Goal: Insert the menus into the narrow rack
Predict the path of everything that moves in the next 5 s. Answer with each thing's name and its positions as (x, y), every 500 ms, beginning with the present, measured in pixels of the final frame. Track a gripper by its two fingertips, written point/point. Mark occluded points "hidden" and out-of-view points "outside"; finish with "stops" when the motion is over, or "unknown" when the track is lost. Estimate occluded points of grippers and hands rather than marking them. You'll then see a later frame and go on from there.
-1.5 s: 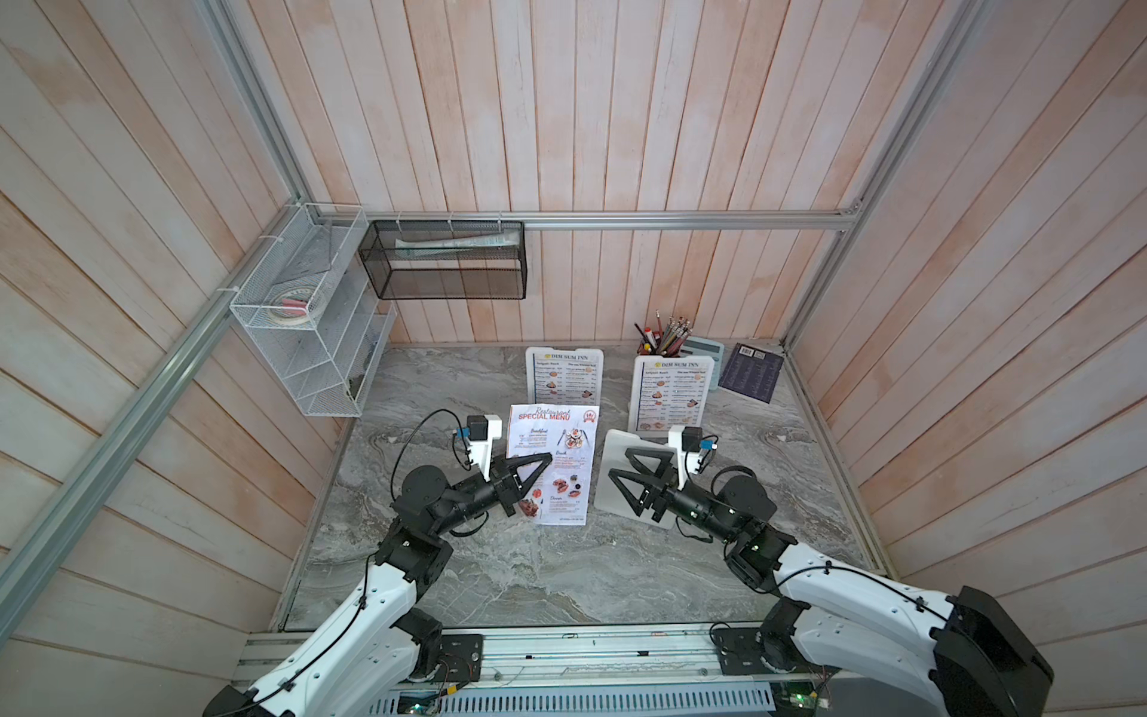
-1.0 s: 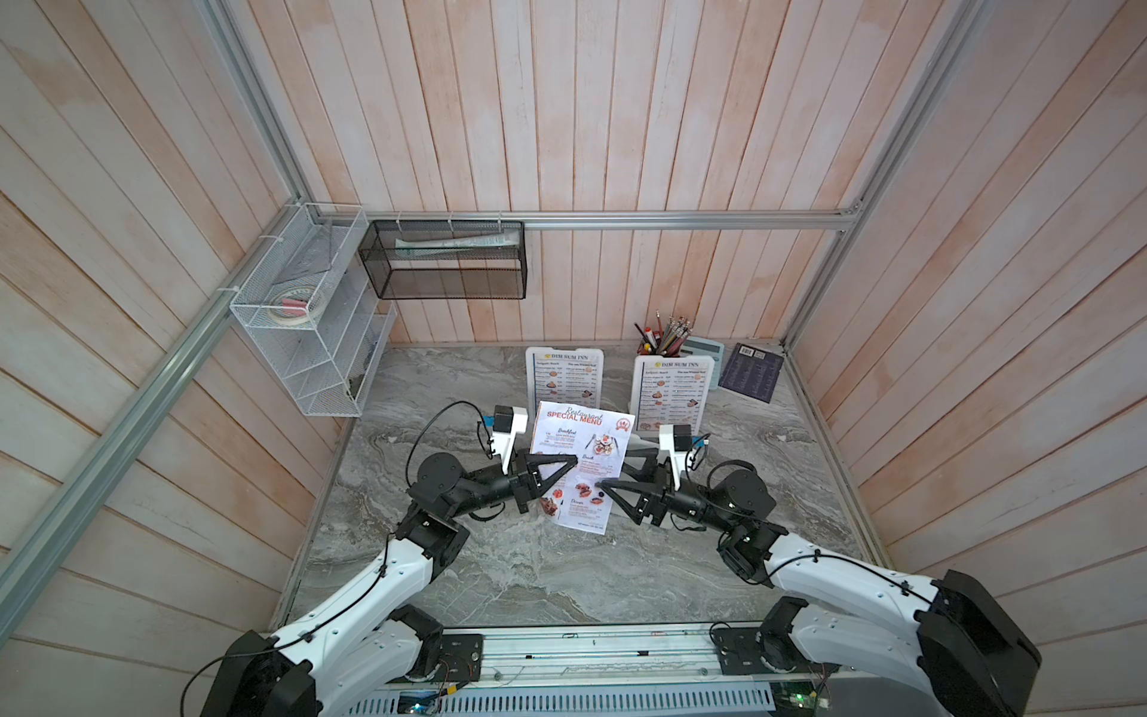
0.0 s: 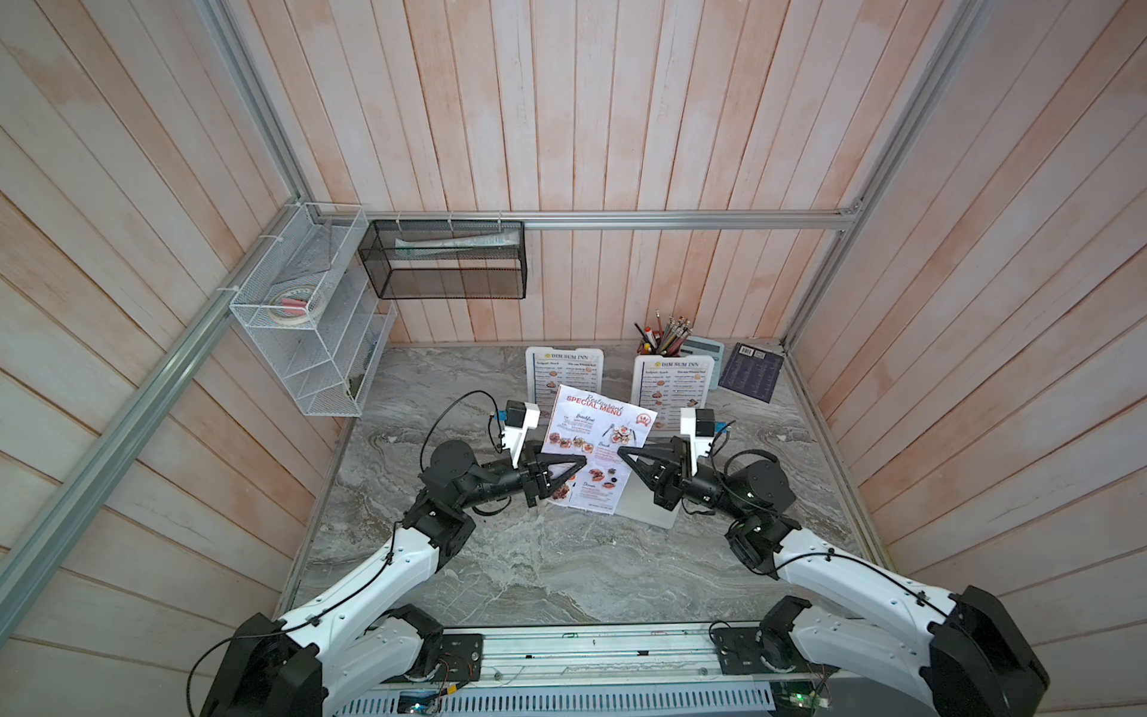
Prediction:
special menu sheet: (597, 448) (616, 430) (635, 412) (654, 394) (664, 381) (671, 376) stops
robot's left gripper: (581, 452)/(585, 460) (581, 451)/(582, 454) (583, 431)/(587, 436) (598, 415)/(603, 420) (612, 399)/(612, 399) (618, 397)/(618, 397) (618, 401)/(618, 401) (619, 392)/(621, 395) stops
robot's right gripper: (620, 448)/(620, 448) (635, 438)/(635, 438) (648, 428)/(649, 427) (679, 405)/(679, 405) (689, 396)/(692, 392) stops

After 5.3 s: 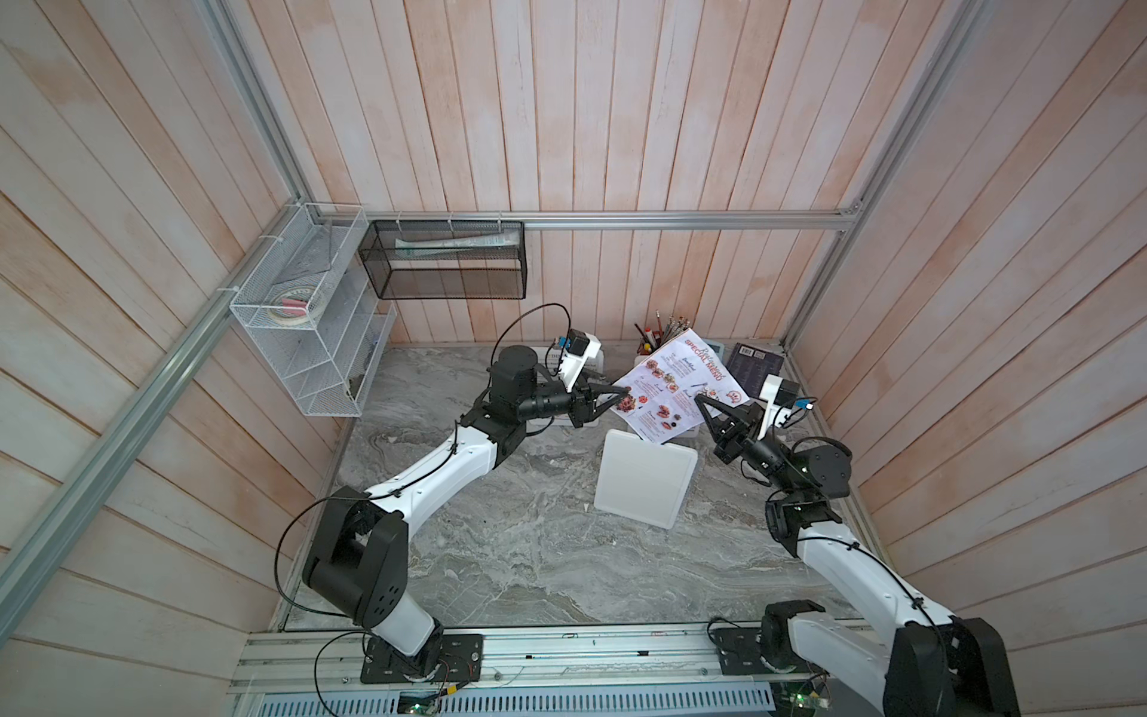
robot's left gripper: (620, 383)/(627, 393) (620, 384)/(627, 394) (619, 383)/(626, 393) (618, 383)/(625, 393) (617, 384)/(624, 394) (613, 386)/(623, 398) (619, 379)/(628, 392) (638, 401)/(640, 405) (633, 407)/(633, 407) stops

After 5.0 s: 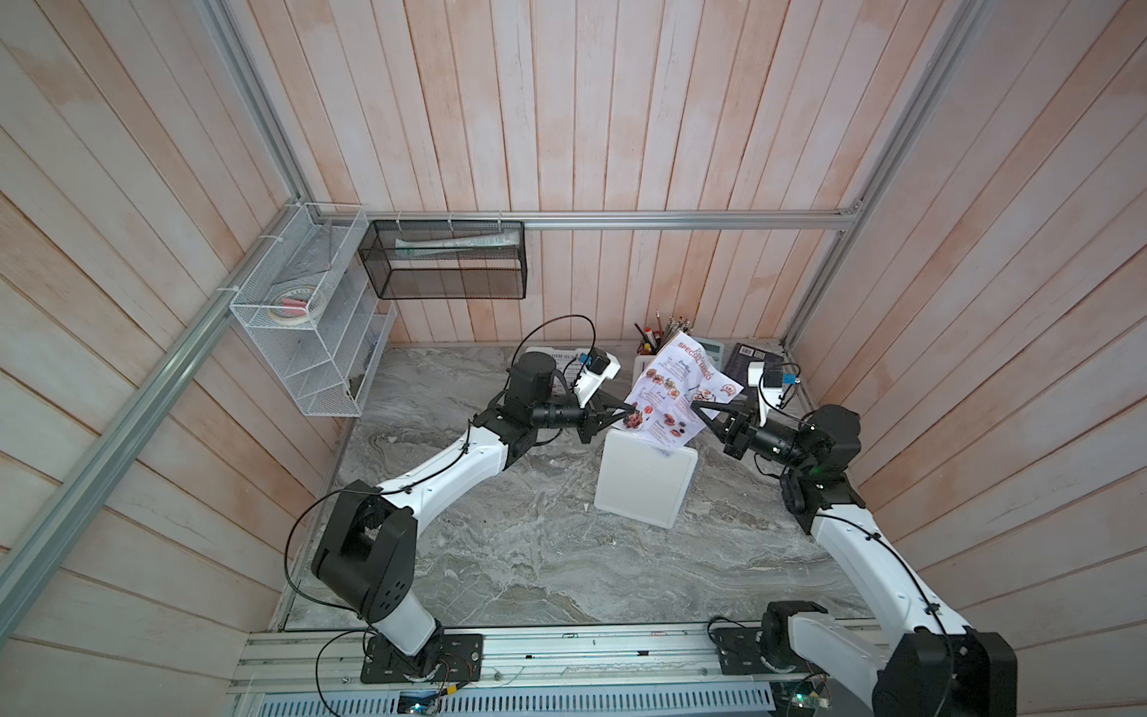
robot's left gripper: (634, 410)/(634, 410) (631, 404)/(631, 404) (623, 396)/(627, 402) (623, 393)/(629, 403) (622, 393)/(630, 404) (624, 397)/(630, 407) (625, 398)/(630, 406) (626, 400)/(627, 401) (622, 403)/(622, 403) (621, 396)/(621, 396) (617, 392)/(624, 402)

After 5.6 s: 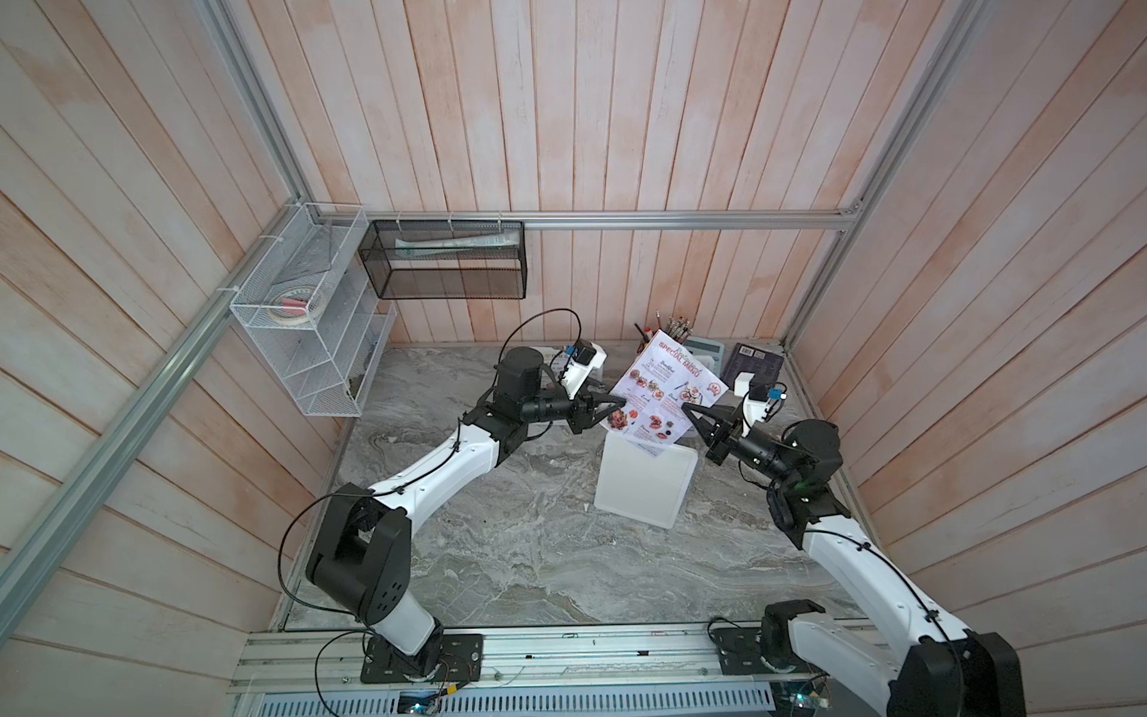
special menu sheet: (663, 393) (659, 396) (658, 396) (662, 396) (666, 397) (668, 398) (667, 400) (666, 405) (664, 413) (662, 419) (658, 426)

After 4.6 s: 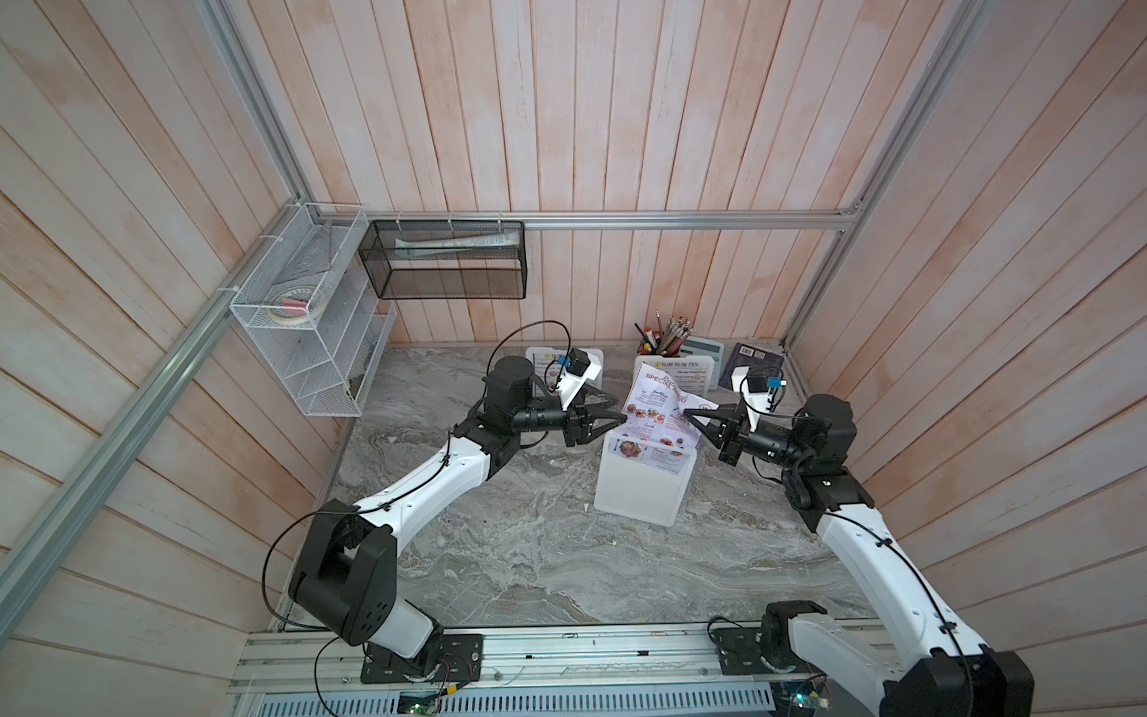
special menu sheet: (661, 419) (658, 427) (661, 425) (657, 430) (654, 439) (651, 448) (649, 455) (649, 454) (645, 463) (641, 467) (638, 472)
robot's left gripper: (619, 402)/(626, 419) (629, 400)/(637, 416) (621, 398)/(630, 414) (624, 400)/(631, 416) (631, 409)/(631, 409) (628, 421)/(628, 423) (630, 406)/(635, 419) (634, 411)/(635, 412) (630, 423)/(633, 434) (613, 420)/(622, 438) (599, 430)/(609, 447)
robot's right gripper: (685, 411)/(685, 411) (676, 418)/(676, 418) (677, 416)/(680, 411) (670, 419)/(670, 418) (671, 418)/(676, 411) (674, 415)/(677, 412) (669, 427)/(669, 427) (675, 416)/(683, 410) (655, 392)/(668, 388) (632, 399)/(646, 397) (626, 405)/(640, 404)

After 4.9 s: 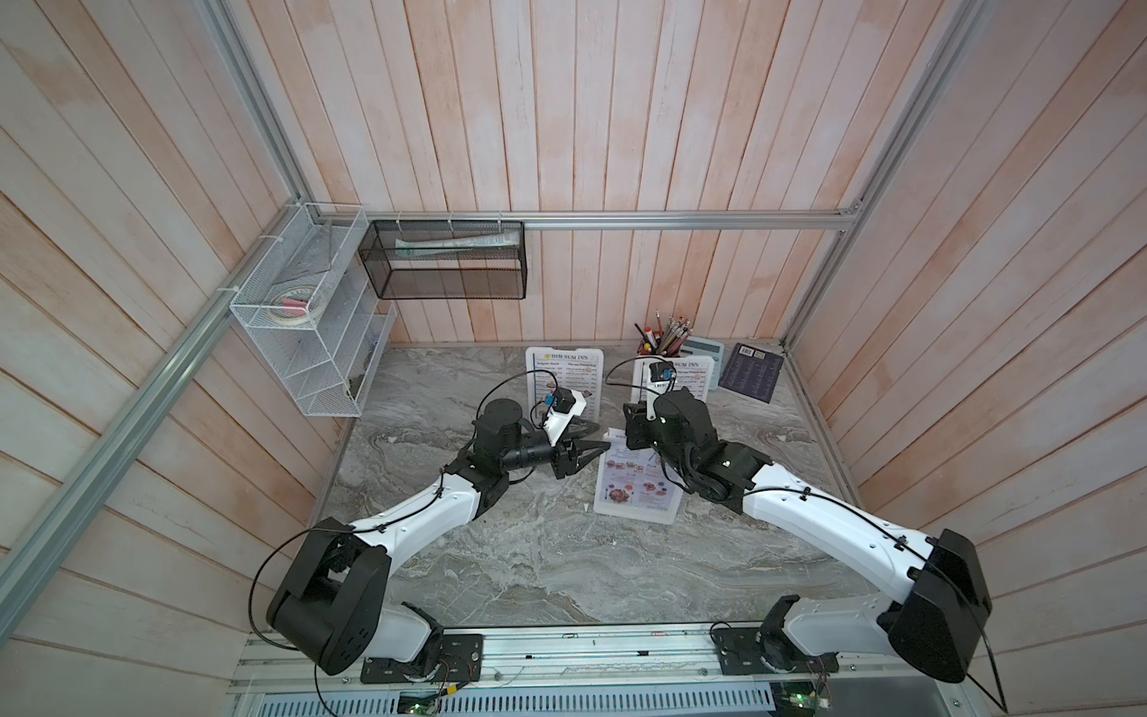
special menu sheet: (638, 471) (638, 474) (638, 475) (637, 475) (640, 477) (642, 477) (634, 475) (610, 469) (552, 455) (522, 439) (507, 432)
white translucent menu holder: (640, 477) (640, 477) (639, 477) (638, 477) (640, 477) (642, 477) (634, 475) (610, 469) (552, 455) (522, 439) (507, 432)
robot's left gripper: (600, 428)/(609, 445) (587, 441)/(598, 460) (579, 445)/(594, 472) (579, 449)/(593, 475) (578, 457)/(593, 480) (590, 470)/(603, 489) (602, 463)/(614, 478) (571, 464)/(583, 473) (523, 451)/(544, 456) (489, 442)/(512, 439) (473, 452)/(506, 441)
robot's right gripper: (625, 405)/(638, 404) (637, 414)/(650, 414) (631, 416)/(644, 415) (607, 414)/(623, 412) (680, 442)/(717, 440) (664, 484)/(697, 480) (646, 487)/(676, 482) (614, 491)/(641, 481) (560, 469)/(584, 457) (531, 451)/(554, 440) (519, 460)/(540, 449)

